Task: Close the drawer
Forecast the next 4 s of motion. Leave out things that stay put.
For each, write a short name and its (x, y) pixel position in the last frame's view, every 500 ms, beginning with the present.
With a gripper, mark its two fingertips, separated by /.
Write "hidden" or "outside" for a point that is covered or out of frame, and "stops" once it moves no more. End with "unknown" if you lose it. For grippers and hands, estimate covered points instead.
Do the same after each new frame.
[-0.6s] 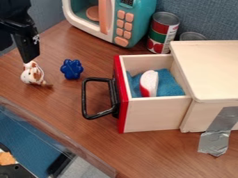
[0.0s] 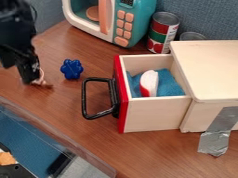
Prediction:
wooden drawer with red front and black handle: (146, 94) (146, 94) (146, 94) (148, 94) (162, 94) (185, 92) (205, 91) stops
black robot gripper: (30, 81)/(7, 66) (45, 92)/(25, 75) (59, 103)/(44, 84) (73, 113)/(61, 92) (89, 119)/(77, 99) (112, 111)/(98, 93) (129, 105)/(115, 89) (117, 96)/(100, 80) (106, 86)/(85, 71)

